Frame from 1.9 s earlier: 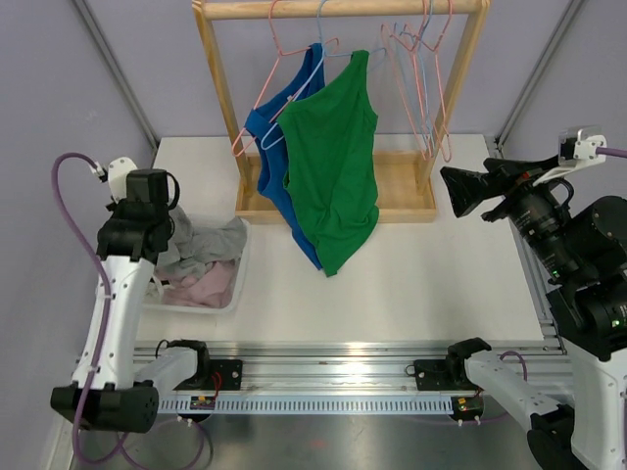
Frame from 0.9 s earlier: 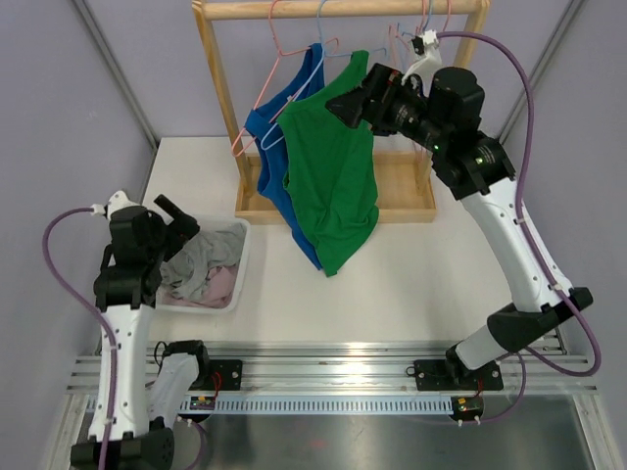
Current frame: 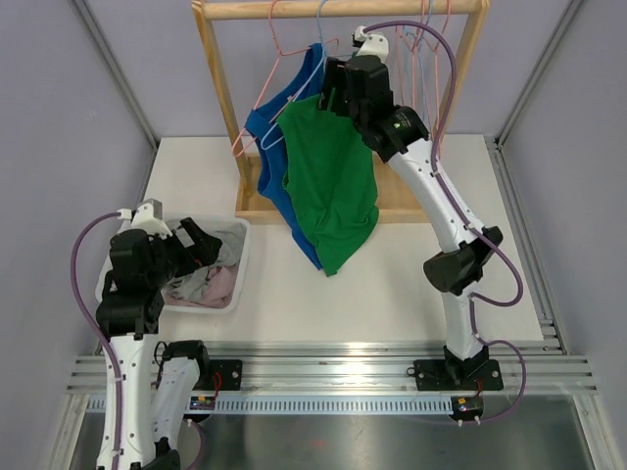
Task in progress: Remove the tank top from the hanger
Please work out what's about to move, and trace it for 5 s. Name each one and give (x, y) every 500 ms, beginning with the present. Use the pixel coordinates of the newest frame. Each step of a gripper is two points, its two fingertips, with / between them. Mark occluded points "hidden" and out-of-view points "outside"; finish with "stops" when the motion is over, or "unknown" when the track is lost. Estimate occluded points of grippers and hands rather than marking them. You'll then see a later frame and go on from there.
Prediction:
green tank top: (331, 163) (331, 163) (333, 163) (340, 166) (345, 175) (348, 175) (360, 166) (373, 182) (393, 243) (395, 274) (389, 278)
blue tank top: (294, 157) (294, 157) (295, 157) (297, 157) (299, 159) (299, 159) (301, 161) stops
light blue hanger: (321, 80) (320, 79) (325, 80) (334, 84) (344, 85) (345, 84) (361, 94) (376, 132) (396, 208) (407, 242) (408, 247)
robot's left gripper: (189, 251)/(220, 240) (190, 253)/(221, 242) (189, 252)/(220, 243) (190, 252)/(221, 243) (190, 252)/(221, 243) (192, 252)/(223, 245) (198, 224)/(231, 227) (203, 174)/(238, 182) (271, 183)/(305, 205) (333, 192)/(362, 213) (330, 196)/(332, 198)
robot's right gripper: (323, 91)/(354, 94) (311, 69)/(342, 74) (298, 82)/(321, 84) (322, 89)/(332, 89) (345, 85)/(345, 85) (351, 74)/(351, 74) (366, 83)/(366, 83) (390, 131)/(390, 131) (418, 225)/(418, 225) (418, 249)/(418, 249) (422, 252)/(422, 252)

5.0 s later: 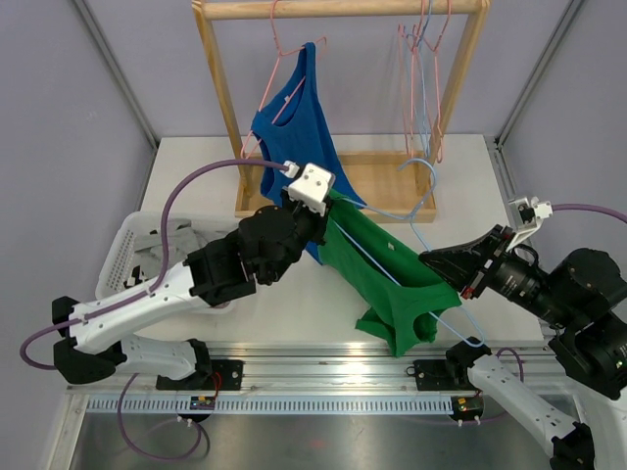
green tank top: (388, 278) (380, 280) (374, 290) (366, 303) (364, 305) (364, 305) (364, 305) (362, 307) (345, 305) (245, 236) (182, 257)
light blue hanger: (408, 247) (400, 258) (380, 234) (406, 152) (407, 104) (409, 85) (404, 82) stops
robot's left gripper: (326, 196)/(331, 198) (314, 196)/(314, 196) (302, 215)/(302, 215) (338, 286)/(339, 287) (288, 265)/(321, 280) (273, 270)/(306, 285) (309, 281)/(342, 299) (347, 307)/(369, 320) (334, 292)/(335, 293) (222, 219)/(223, 218) (163, 240)/(164, 240)
robot's right gripper: (421, 252)/(421, 252) (415, 262)/(415, 262) (417, 264)/(417, 264) (411, 171)/(411, 171) (415, 98)/(415, 98) (404, 73)/(404, 73) (388, 86)/(423, 92) (455, 182)/(493, 179) (462, 208)/(500, 204) (456, 210)/(493, 206) (424, 194)/(456, 187)

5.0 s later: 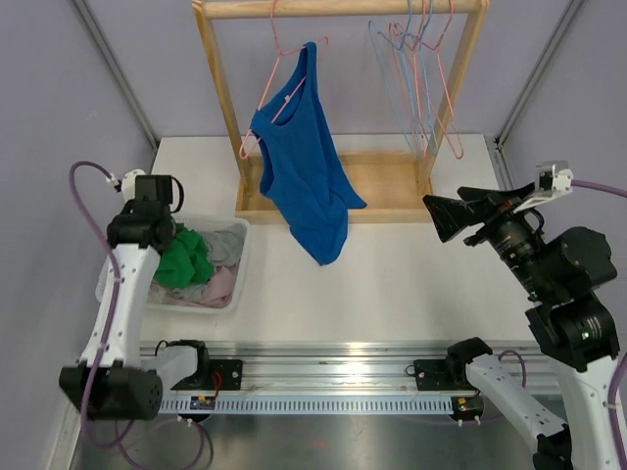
blue tank top: (305, 164) (305, 164) (305, 164) (305, 164) (304, 164) (302, 165) (303, 164) (305, 161) (311, 156) (316, 150) (327, 164)
pink hanger: (281, 81) (281, 81) (281, 81) (281, 81) (281, 80) (281, 79) (281, 80) (285, 81) (295, 82) (306, 83) (328, 113)
robot's left gripper: (159, 237)/(160, 236) (166, 257)/(187, 245) (155, 225)/(191, 209) (167, 213)/(205, 204) (187, 247)/(221, 240) (196, 251)/(229, 246) (197, 250)/(230, 245) (198, 249)/(230, 245) (200, 250)/(232, 246) (202, 250)/(234, 247) (210, 243)/(242, 243)
robot's right gripper: (427, 195)/(459, 187) (405, 197)/(433, 187) (368, 164)/(389, 162) (287, 102)/(320, 104) (259, 100)/(294, 98) (252, 110)/(284, 107) (250, 82)/(282, 83) (258, 90)/(280, 91) (289, 96)/(289, 96) (297, 83)/(297, 83) (330, 128)/(330, 128)

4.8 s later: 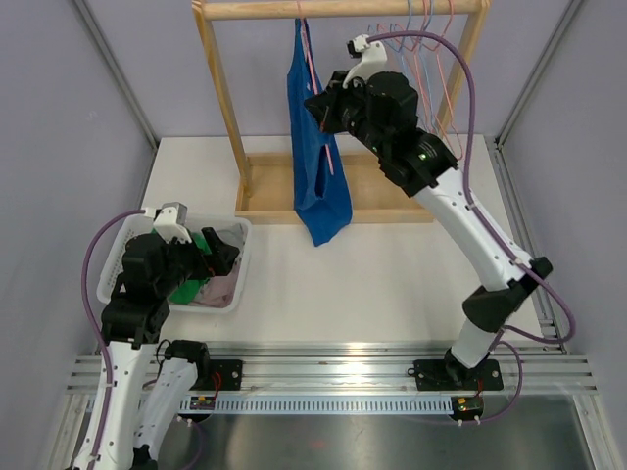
blue tank top: (319, 147) (342, 200) (360, 248) (366, 270) (360, 267) (359, 271) (366, 302) (361, 302) (358, 302) (358, 302) (345, 295)
pink hanger: (315, 88) (354, 163) (376, 217) (380, 237) (382, 250) (384, 234) (389, 143) (388, 106) (386, 85) (383, 81) (383, 80)
robot's left gripper: (206, 250)/(238, 249) (255, 197)/(285, 209) (313, 172)/(341, 192) (336, 183)/(341, 187) (306, 180)/(307, 180) (313, 196)/(314, 196) (348, 286)/(348, 286) (293, 264)/(321, 278) (279, 270)/(309, 285) (298, 278)/(329, 295) (335, 294)/(364, 312)
robot's right gripper: (310, 101)/(310, 101) (362, 186)/(362, 186) (390, 255)/(390, 255) (385, 265)/(385, 265) (391, 274)/(391, 274) (396, 274)/(396, 274) (377, 186)/(377, 186) (371, 136)/(371, 136) (371, 82)/(371, 82) (358, 101)/(382, 115) (426, 168)/(453, 157)

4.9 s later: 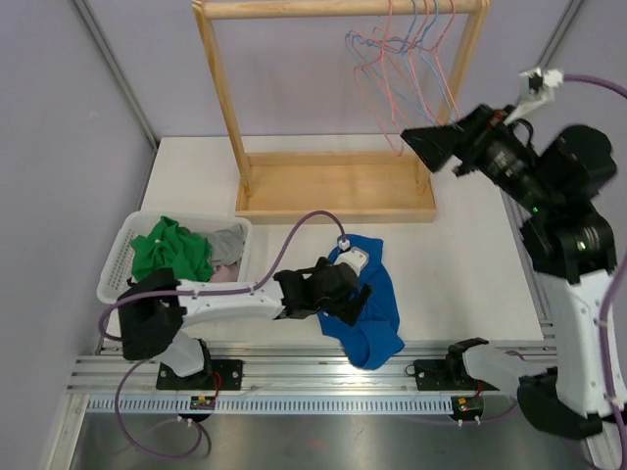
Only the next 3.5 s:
blue tank top: (360, 302) (305, 277) (250, 253) (204, 253) (203, 255) stops
light blue hanger: (396, 76) (400, 77) (405, 78) (407, 79) (399, 80) (391, 81) (384, 81) (379, 78)
pink hanger: (382, 80) (385, 79) (388, 77) (390, 77) (385, 78) (379, 79) (373, 79) (365, 75)
robot's left gripper: (328, 291)/(357, 310) (357, 303)/(358, 303) (286, 219)/(288, 219) (168, 226)/(170, 225) (218, 259)/(220, 258) (166, 229)/(199, 208) (123, 272)/(165, 255) (119, 286)/(163, 271)
robot's right gripper: (405, 131)/(430, 129) (423, 217)/(451, 203) (428, 230)/(458, 215) (420, 227)/(448, 214) (407, 233)/(433, 222) (432, 228)/(468, 227) (456, 242)/(498, 247) (461, 254)/(503, 258)

